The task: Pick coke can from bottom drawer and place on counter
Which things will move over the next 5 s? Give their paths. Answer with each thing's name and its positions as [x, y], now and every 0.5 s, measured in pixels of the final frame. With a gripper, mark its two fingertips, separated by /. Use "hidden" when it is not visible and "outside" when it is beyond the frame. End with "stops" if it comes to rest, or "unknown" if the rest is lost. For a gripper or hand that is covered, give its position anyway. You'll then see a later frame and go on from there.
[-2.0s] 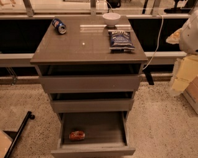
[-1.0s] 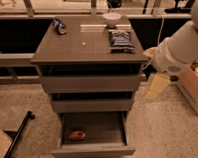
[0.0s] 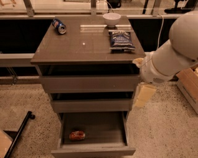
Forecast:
robot gripper: [133, 62]/[136, 107] [119, 70]/[119, 111] [113, 75]/[112, 113] [108, 79]/[107, 115] [103, 83]/[101, 118] [97, 87]/[95, 120] [93, 91]/[91, 122] [90, 96]/[88, 126] [88, 100]/[86, 129] [86, 103]/[85, 131] [84, 106]/[82, 133]

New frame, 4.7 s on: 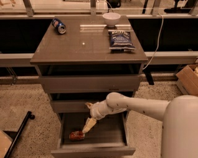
robot gripper: [85, 104]/[84, 132] [83, 107]/[82, 134] [82, 110]/[81, 136] [81, 113]/[80, 138] [77, 117]/[77, 142] [76, 120]/[75, 143] [75, 122]/[73, 143] [75, 124]/[72, 142] [73, 127]/[71, 140] [73, 128]/[72, 138] [73, 128]/[72, 137]

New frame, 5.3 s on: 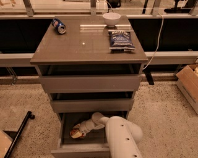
red coke can: [77, 134] [77, 134] [77, 134] [77, 134] [78, 133] [78, 132] [78, 133] [78, 133] [79, 131] [78, 125] [75, 120]
robot gripper: [73, 128]/[72, 137] [73, 128]/[72, 137] [73, 128]/[72, 137] [74, 127]/[73, 139] [76, 124]/[74, 142] [78, 123]/[75, 144] [79, 124]/[75, 142] [79, 127]/[77, 138] [79, 127]/[78, 135] [79, 120]/[78, 129] [76, 114]/[75, 125]

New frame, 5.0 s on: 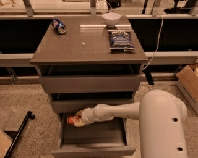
red coke can: [75, 120] [73, 125] [71, 131] [71, 134] [72, 134] [75, 126] [79, 114] [81, 102] [84, 90] [83, 77] [78, 63]
robot gripper: [76, 114]/[75, 125] [74, 119]/[74, 130] [72, 125]/[73, 136] [71, 128]/[73, 139] [72, 127]/[75, 139] [75, 119]/[78, 132] [79, 106]/[82, 120] [81, 94]/[85, 108] [83, 82]/[88, 96] [83, 69]/[88, 83] [78, 55]/[82, 68]

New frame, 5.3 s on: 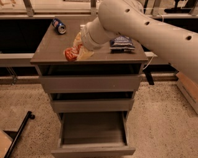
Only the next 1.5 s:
red coke can: [75, 53] [75, 44] [77, 39] [78, 37]
robot gripper: [74, 45]/[78, 59] [74, 36]/[77, 50] [76, 32]/[78, 45] [77, 30]/[80, 43]

